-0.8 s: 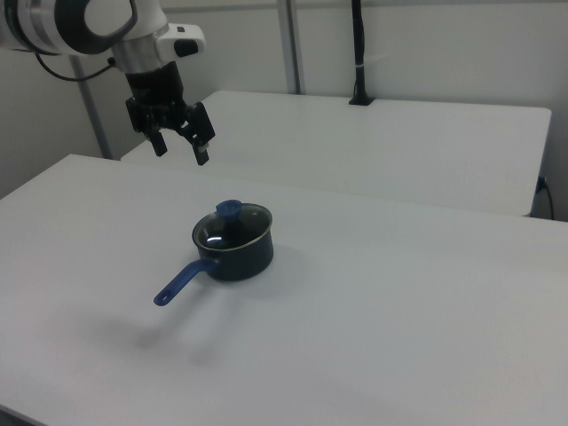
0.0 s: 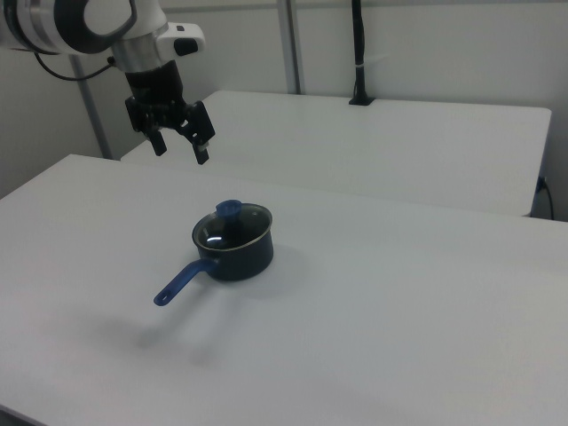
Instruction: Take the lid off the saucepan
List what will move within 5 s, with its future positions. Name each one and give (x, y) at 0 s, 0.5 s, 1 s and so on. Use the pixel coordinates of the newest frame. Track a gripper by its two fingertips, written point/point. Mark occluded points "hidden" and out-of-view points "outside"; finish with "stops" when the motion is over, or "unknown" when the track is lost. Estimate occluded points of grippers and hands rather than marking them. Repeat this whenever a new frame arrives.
glass lid with blue knob: (232, 225) (232, 225) (232, 225) (232, 225) (231, 223) (229, 216) (227, 209) (235, 229) (261, 298) (274, 336) (273, 342)
black robot gripper: (162, 154)/(201, 162) (179, 160)/(218, 168) (196, 166)/(234, 174) (212, 188)/(231, 198) (220, 201)/(225, 212) (217, 197)/(225, 208) (214, 193)/(225, 203) (221, 214)/(236, 225) (245, 283)/(267, 292) (244, 293)/(271, 302) (216, 240)/(246, 249)

